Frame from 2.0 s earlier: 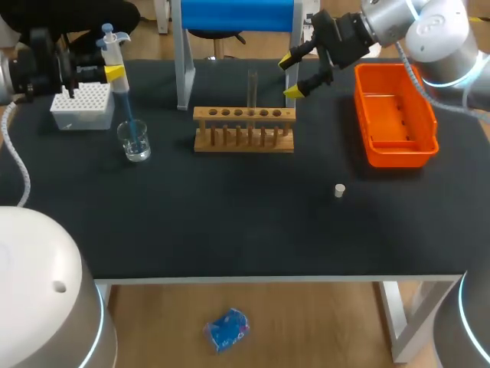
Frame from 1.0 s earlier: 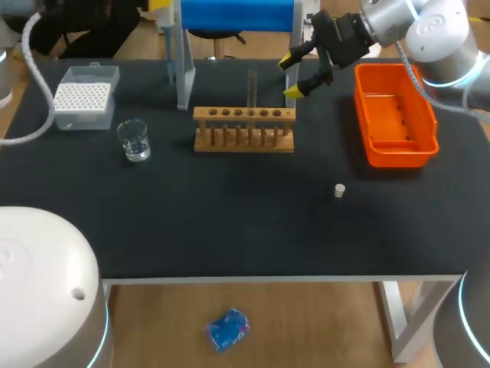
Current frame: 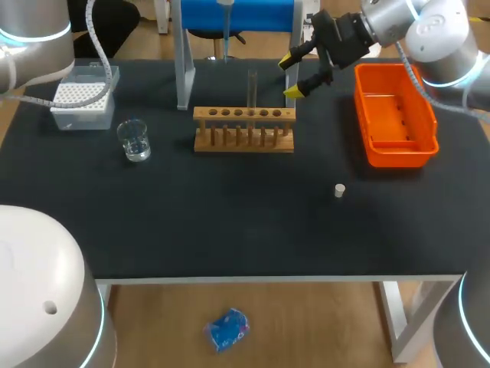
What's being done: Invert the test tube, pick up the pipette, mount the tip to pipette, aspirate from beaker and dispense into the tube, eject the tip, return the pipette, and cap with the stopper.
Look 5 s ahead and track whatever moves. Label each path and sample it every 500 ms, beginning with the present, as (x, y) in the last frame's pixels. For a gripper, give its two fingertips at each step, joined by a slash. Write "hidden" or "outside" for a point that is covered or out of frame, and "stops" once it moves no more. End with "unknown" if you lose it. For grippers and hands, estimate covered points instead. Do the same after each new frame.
white and blue pipette: (227, 15) (226, 16) (234, 17) (247, 19) (253, 19) (254, 20) (255, 21) (258, 22) (259, 22) (255, 21) (253, 23)

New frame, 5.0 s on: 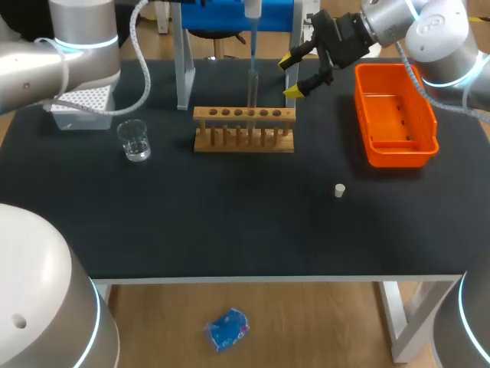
white and blue pipette: (253, 23) (255, 25) (256, 27) (256, 29) (255, 29) (254, 30) (254, 32) stops
robot's left gripper: outside outside outside outside outside outside/(263, 2) outside/(262, 4) (262, 1)/(262, 6) stops

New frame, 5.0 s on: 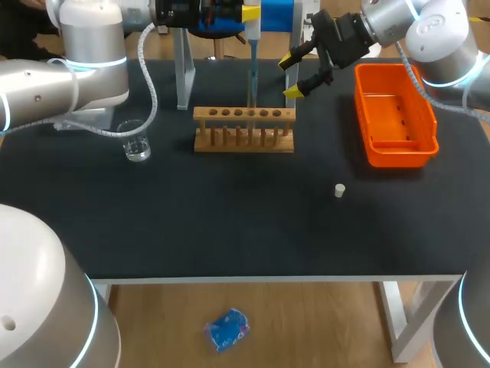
robot's right gripper: (283, 95)/(278, 70) (284, 89)/(279, 64) (300, 51)/(293, 24) outside outside outside outside outside outside stops

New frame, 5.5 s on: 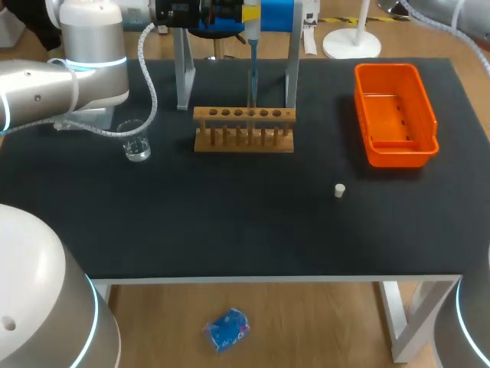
robot's right gripper: outside outside outside outside outside outside outside outside outside outside (335, 14)/outside

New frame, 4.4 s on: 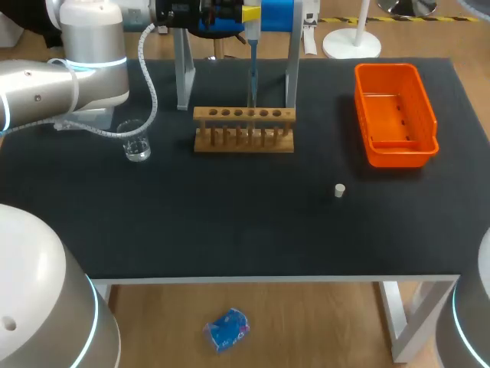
white and blue pipette: (253, 35) (253, 35) (253, 35) (253, 35) (253, 35) (253, 35) (254, 35) (254, 35) (254, 33) (254, 29) (254, 25)
robot's left gripper: (260, 3)/(260, 9) (260, 3)/(260, 9) (260, 3)/(260, 9) (260, 3)/(260, 9) (260, 3)/(260, 9) (260, 3)/(260, 9) (260, 3)/(260, 9) (261, 2)/(261, 8) (262, 1)/(262, 6) outside/(262, 0) outside
robot's right gripper: outside (335, 13)/outside (327, 25)/outside (308, 60)/(295, 31) (314, 72)/(308, 45) (310, 81)/(305, 55) (306, 87)/(302, 61) stops

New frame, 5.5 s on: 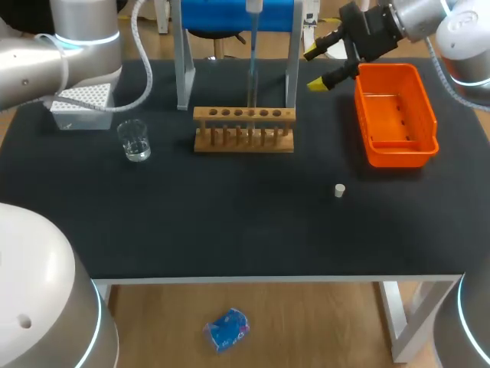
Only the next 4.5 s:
white and blue pipette: (254, 20) (255, 17) (258, 14) (266, 17) (271, 29) (271, 45) (272, 56) (273, 77) (273, 90) (273, 94)
robot's left gripper: outside outside outside outside outside (285, 25)/(285, 34) (284, 28)/(285, 37) (284, 57)/(284, 66) (282, 69)/(283, 78) (283, 73)/(283, 82)
robot's right gripper: (307, 87)/(302, 61) (307, 87)/(302, 61) (307, 87)/(302, 61) (307, 82)/(302, 54) (319, 86)/(311, 53) (322, 114)/(314, 79) (323, 115)/(315, 80) (323, 122)/(314, 91) (306, 117)/(298, 86) (287, 109)/(281, 80)

